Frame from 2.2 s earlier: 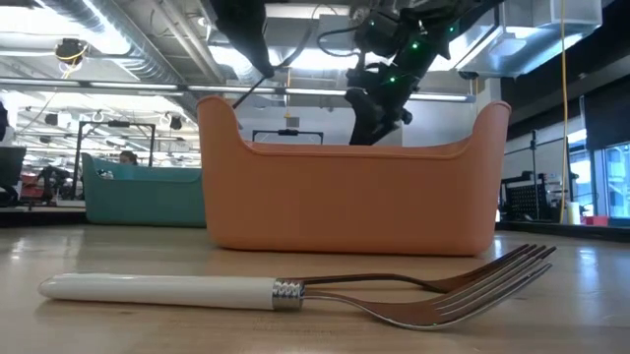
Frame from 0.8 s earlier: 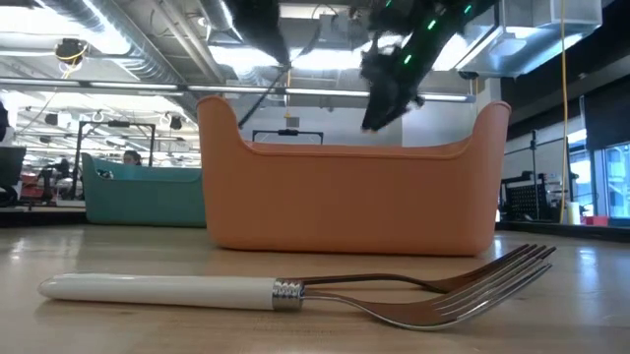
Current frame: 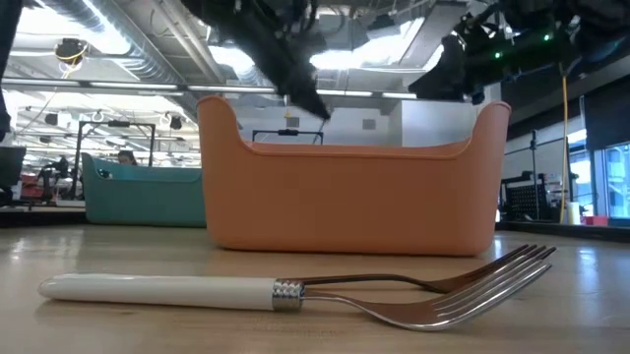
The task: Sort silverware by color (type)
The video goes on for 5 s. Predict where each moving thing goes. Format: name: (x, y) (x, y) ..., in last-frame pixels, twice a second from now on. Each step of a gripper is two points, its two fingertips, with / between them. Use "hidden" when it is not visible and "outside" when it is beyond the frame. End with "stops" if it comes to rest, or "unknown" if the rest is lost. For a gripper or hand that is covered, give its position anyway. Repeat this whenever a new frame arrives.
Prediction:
all-metal fork: (379, 276) (379, 276) (379, 276) (379, 276) (379, 276) (379, 276) (379, 276) (358, 266) (352, 264) stops
robot's left gripper: (326, 117)/(326, 117) (320, 151)/(322, 152) (326, 88)/(327, 85) (292, 12)/outside (315, 132)/(307, 117) (362, 218)/(357, 210) (345, 258)/(339, 262) (343, 289)/(340, 299) (335, 199)/(333, 198) (350, 194)/(354, 187) (339, 239)/(346, 243)
robot's right gripper: (410, 89)/(416, 95) (395, 121)/(399, 126) (384, 86)/(385, 94) (385, 62)/(383, 72) (386, 68)/(384, 78) (385, 71)/(384, 80) (389, 68)/(388, 75) (392, 72)/(390, 82) (399, 59)/(394, 69) (400, 65)/(395, 75) (401, 66)/(396, 76)

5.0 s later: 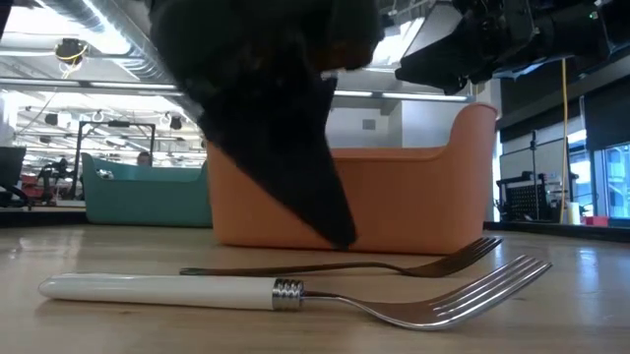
all-metal fork: (352, 264) (353, 264) (353, 254) (320, 102) hidden hidden (344, 46) (334, 86) (326, 106) (322, 126) hidden
robot's left gripper: (339, 239)/(346, 243) (337, 265)/(344, 271) (331, 267)/(332, 269) (309, 102)/(309, 100) outside outside (338, 52)/(338, 52) (329, 90)/(329, 90) (320, 98)/(320, 98) (320, 125)/(320, 125) (312, 146)/(312, 146)
robot's right gripper: (401, 66)/(396, 76) (401, 66)/(395, 76) (402, 72)/(397, 82) (401, 69)/(396, 78) (395, 59)/(391, 68) (390, 69)/(394, 71) (397, 83)/(405, 79) (405, 109)/(415, 106) (399, 118)/(407, 116) (394, 122)/(400, 121) (393, 121)/(399, 120)

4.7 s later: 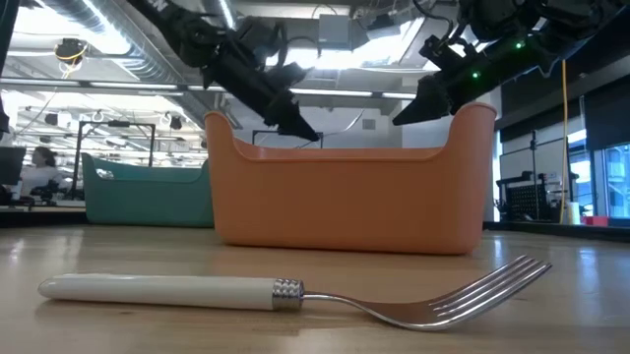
white-handled fork: (293, 294) (293, 294) (293, 294) (293, 294) (293, 294) (293, 294) (293, 294) (296, 294) (312, 293) (319, 292) (282, 273)
robot's left gripper: (317, 134)/(317, 135) (312, 144)/(313, 145) (316, 126)/(318, 126) (308, 53)/(307, 48) (283, 32)/(271, 21) (246, 40)/(230, 22) (205, 129)/(167, 111) (232, 248)/(189, 252) (223, 308)/(182, 326) (204, 318)/(191, 325) (177, 298)/(155, 307)
robot's right gripper: (394, 122)/(400, 121) (393, 121)/(399, 120) (393, 121)/(399, 119) (392, 118)/(398, 117) (388, 109)/(394, 110) (380, 77)/(383, 79) (385, 53)/(384, 59) (391, 34)/(389, 46) (379, 40)/(379, 52) stops

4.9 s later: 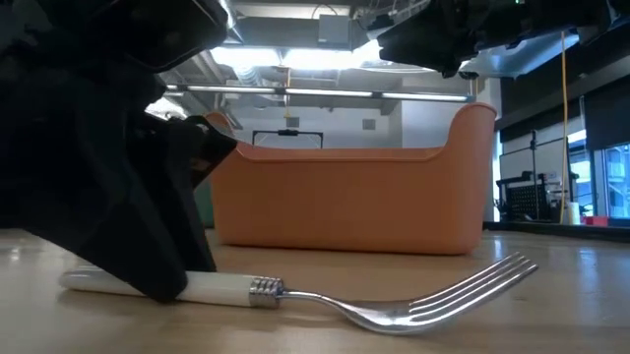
white-handled fork: (295, 293) (230, 192) (260, 110) (289, 28) (319, 41) (339, 69) (339, 81) (336, 90) (333, 99) (337, 141) (323, 131)
robot's left gripper: (187, 309)/(166, 318) (164, 193)/(142, 193) (195, 24)/(180, 14) (266, 4)/outside (311, 53)/(310, 50) (322, 76)/(320, 74) (321, 81)/(319, 79) (310, 102)/(307, 101) (313, 104)/(311, 102) (317, 141)/(314, 141) (305, 127)/(303, 127)
robot's right gripper: (378, 43)/(380, 55) (378, 44)/(380, 55) (378, 44)/(380, 56) (376, 30)/(378, 41) (380, 49)/(387, 51) (383, 62)/(391, 59) (378, 73)/(387, 73) (379, 81)/(388, 82) (378, 82)/(387, 85) (375, 78)/(384, 82) (375, 76)/(384, 81)

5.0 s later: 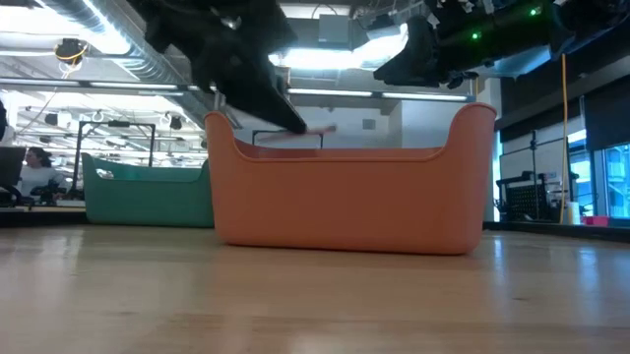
white-handled fork: (323, 131) (254, 81) (212, 114) (181, 144) (173, 167) (174, 177) hidden hidden hidden hidden hidden
robot's left gripper: (305, 127)/(303, 127) (239, 77)/(239, 76) (199, 112)/(200, 112) (165, 144)/(166, 144) (163, 158)/(164, 159) (166, 172)/(167, 173) (170, 178)/(173, 179) (194, 131)/(196, 129) (152, 113)/(148, 102) (70, 115)/(60, 101) outside
robot's right gripper: (375, 76)/(384, 81) (375, 71)/(384, 78) (375, 72)/(384, 79) (375, 74)/(385, 80) (375, 74)/(385, 80) (375, 74)/(385, 80) (375, 74)/(385, 80) (375, 74)/(385, 80) (375, 74)/(384, 79) (375, 74)/(385, 80) (366, 57)/(370, 69)

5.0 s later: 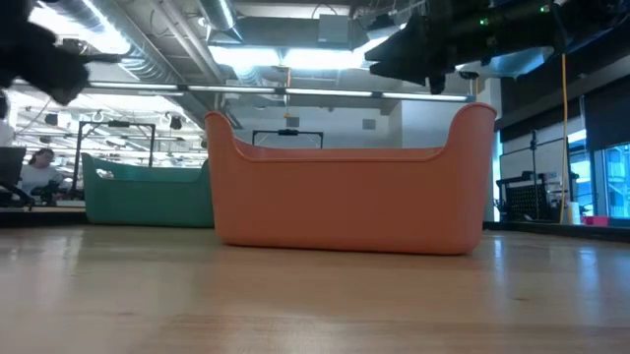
robot's right gripper: (366, 57)/(370, 69) (362, 24)/(362, 43) (362, 24)/(363, 43) (362, 26)/(363, 45) (362, 26)/(363, 45) (362, 27)/(363, 46) (362, 28)/(363, 47) (362, 31)/(363, 49) stops

